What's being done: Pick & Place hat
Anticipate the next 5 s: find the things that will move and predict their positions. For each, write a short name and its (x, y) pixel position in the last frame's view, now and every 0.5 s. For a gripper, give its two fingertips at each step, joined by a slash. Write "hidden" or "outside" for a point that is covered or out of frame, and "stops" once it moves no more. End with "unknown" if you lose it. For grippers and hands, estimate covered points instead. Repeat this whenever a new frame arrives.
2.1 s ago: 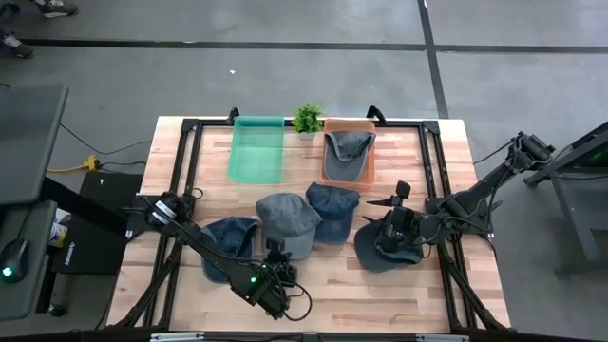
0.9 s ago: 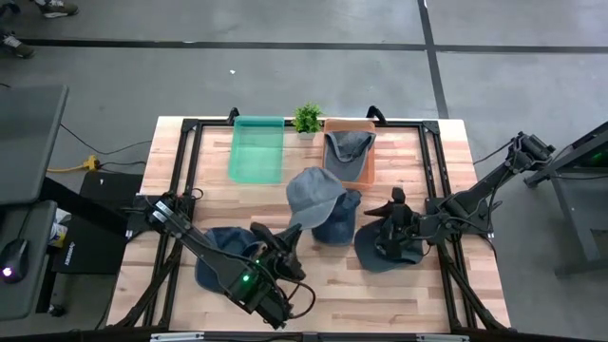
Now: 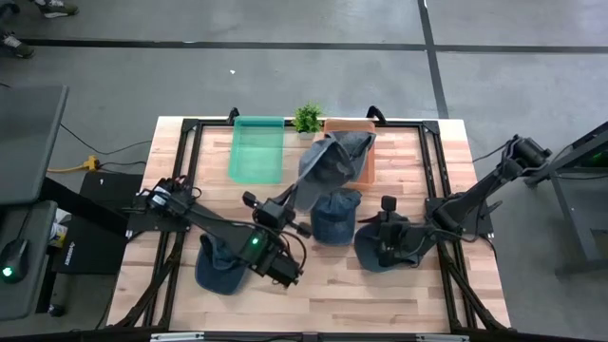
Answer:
light gray baseball cap: (328, 170) (333, 161) (334, 160) (335, 159) (335, 160) (335, 160) (338, 162) (340, 164) (344, 155) (349, 144) (351, 146)
robot's left gripper: (296, 185)/(296, 185) (299, 171)/(300, 171) (303, 170)/(303, 170) (303, 170)/(304, 170) (303, 170)/(304, 170) (303, 171)/(304, 171) (300, 171)/(308, 173) (284, 161)/(303, 170) (267, 169)/(285, 177) (250, 175)/(266, 181) (257, 187)/(272, 195)
robot's right gripper: (356, 234)/(357, 223) (351, 215)/(355, 204) (342, 197)/(347, 187) (331, 194)/(334, 183) (321, 192)/(324, 183) (324, 186)/(324, 185) (324, 187)/(324, 187) (331, 189)/(331, 188) (341, 176)/(341, 176) (351, 161)/(351, 160) (358, 166)/(358, 166)

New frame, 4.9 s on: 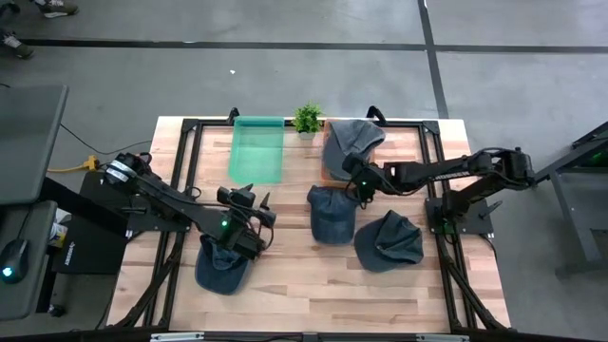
robot's left gripper: (254, 185)/(270, 193) (265, 193)/(279, 204) (270, 196)/(283, 207) (270, 196)/(283, 207) (269, 196)/(283, 208) (271, 197)/(284, 208) (272, 198)/(285, 209) (271, 199)/(284, 211) (276, 203)/(288, 215) (284, 201)/(295, 214) (295, 199)/(305, 213)
robot's right gripper: (356, 166)/(356, 166) (362, 165)/(360, 165) (360, 162)/(358, 161) (358, 162)/(354, 160) (357, 162)/(348, 155) (359, 161)/(350, 155) (374, 143)/(369, 134) (380, 139)/(386, 129) (380, 157)/(392, 146) (391, 161)/(392, 160) (396, 151)/(396, 151)

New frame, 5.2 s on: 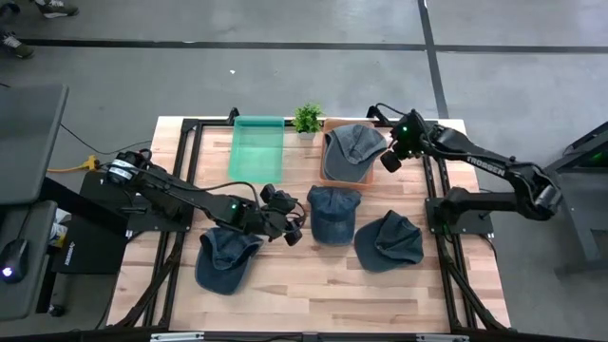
robot's right gripper: (393, 148)/(393, 148) (377, 140)/(377, 140) (362, 139)/(362, 139) (362, 139)/(362, 139) (370, 134)/(374, 130) (376, 146)/(385, 136) (369, 192)/(372, 178) (357, 227)/(358, 211) (344, 247)/(343, 232) (339, 248)/(339, 234) (336, 241)/(338, 227)

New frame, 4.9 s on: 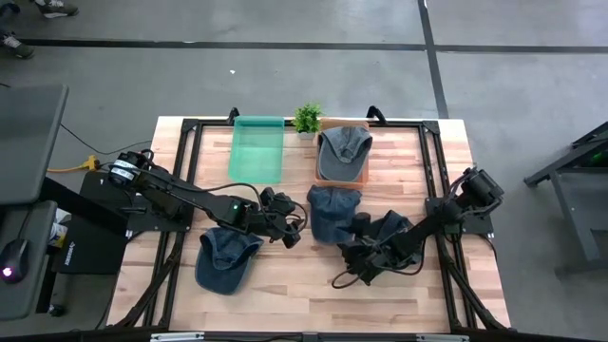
blue denim baseball cap: (333, 215) (327, 213) (320, 216) (319, 207) (330, 183) (323, 170) (315, 157) (312, 152) (311, 151) (311, 150) (307, 156)
robot's left gripper: (295, 205)/(304, 220) (295, 206)/(304, 220) (298, 202)/(307, 216) (301, 195)/(309, 212) (298, 193)/(308, 210) (306, 194)/(316, 211) (326, 192)/(333, 210) (335, 176)/(335, 192) (338, 171)/(335, 190) (337, 162)/(338, 180) (338, 157)/(341, 175)
robot's right gripper: (336, 242)/(338, 227) (335, 238)/(336, 233) (336, 236)/(336, 235) (351, 215)/(352, 215) (364, 193)/(364, 193) (361, 178)/(362, 177) (362, 173)/(362, 172) (372, 170)/(372, 169) (367, 166)/(367, 166) (363, 170)/(363, 170) (360, 173)/(360, 172)

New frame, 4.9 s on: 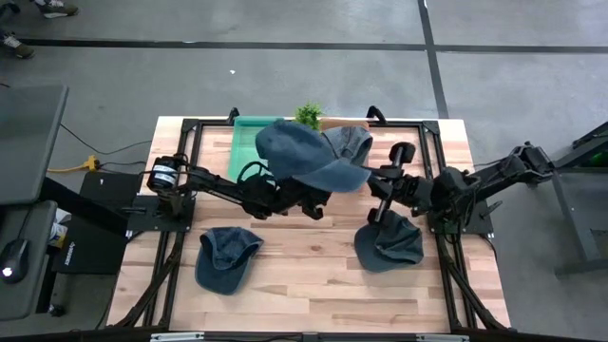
blue denim baseball cap: (308, 156) (305, 157) (308, 154) (293, 149) (279, 144) (261, 139) (252, 126) (249, 123) (253, 132) (257, 138) (255, 140)
robot's left gripper: (337, 157)/(340, 175) (339, 161)/(340, 171) (342, 167)/(342, 167) (348, 168)/(348, 168) (312, 160)/(312, 160) (248, 155)/(248, 155) (245, 145)/(246, 146) (237, 143)/(237, 143) (241, 150)/(241, 150) (243, 153)/(244, 154) (234, 149)/(244, 155)
robot's right gripper: (362, 172)/(363, 171) (357, 171)/(357, 171) (356, 161)/(360, 156) (365, 156)/(378, 141) (384, 153)/(398, 138) (389, 154)/(404, 142) (386, 159)/(400, 146) stops

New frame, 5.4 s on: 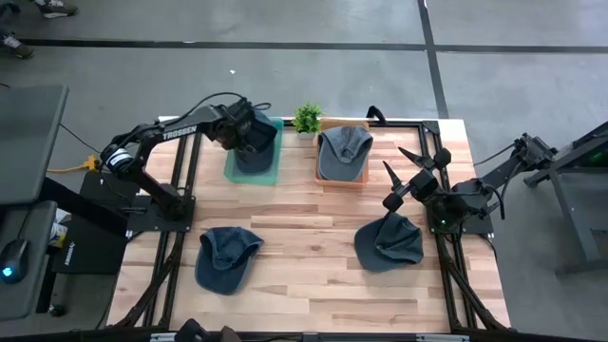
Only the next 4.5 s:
robot's left gripper: (232, 141)/(243, 151) (232, 134)/(242, 145) (237, 138)/(245, 144) (242, 140)/(244, 141) (238, 135)/(242, 139) (226, 125)/(231, 129) (231, 147)/(235, 152) (219, 188)/(224, 193) (217, 213)/(223, 218) (214, 225)/(222, 232)
robot's right gripper: (384, 161)/(398, 149) (384, 161)/(398, 149) (384, 161)/(398, 149) (384, 161)/(398, 149) (384, 162)/(397, 150) (381, 167)/(394, 154) (375, 177)/(385, 163) (372, 182)/(381, 168) (370, 187)/(379, 172) (361, 218)/(363, 201)

